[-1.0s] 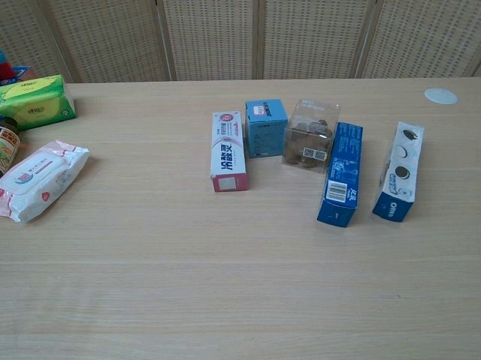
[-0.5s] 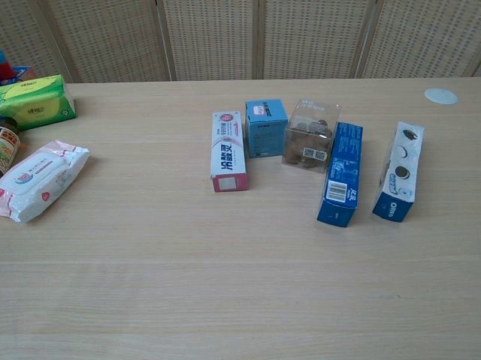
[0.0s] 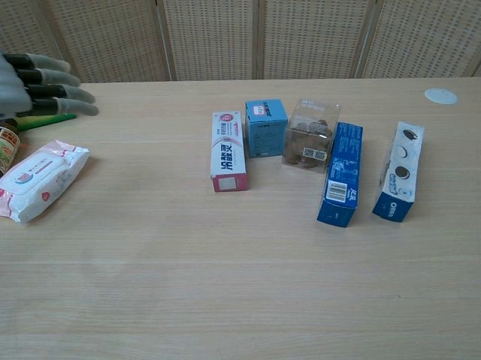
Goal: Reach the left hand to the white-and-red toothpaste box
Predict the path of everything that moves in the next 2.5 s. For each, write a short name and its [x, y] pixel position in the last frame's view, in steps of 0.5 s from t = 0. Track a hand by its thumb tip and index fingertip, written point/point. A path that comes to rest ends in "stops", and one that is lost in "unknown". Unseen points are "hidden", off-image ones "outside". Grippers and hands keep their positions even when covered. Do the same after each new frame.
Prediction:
white-and-red toothpaste box: [228, 151] [228, 151] [228, 151] [228, 151] [216, 150] [225, 138]
five-fingered robot hand: [3, 132]/[98, 112] [111, 157]/[200, 131] [162, 169]/[247, 146] [189, 186]/[265, 161] [195, 185]/[247, 166] [210, 172]/[260, 151]

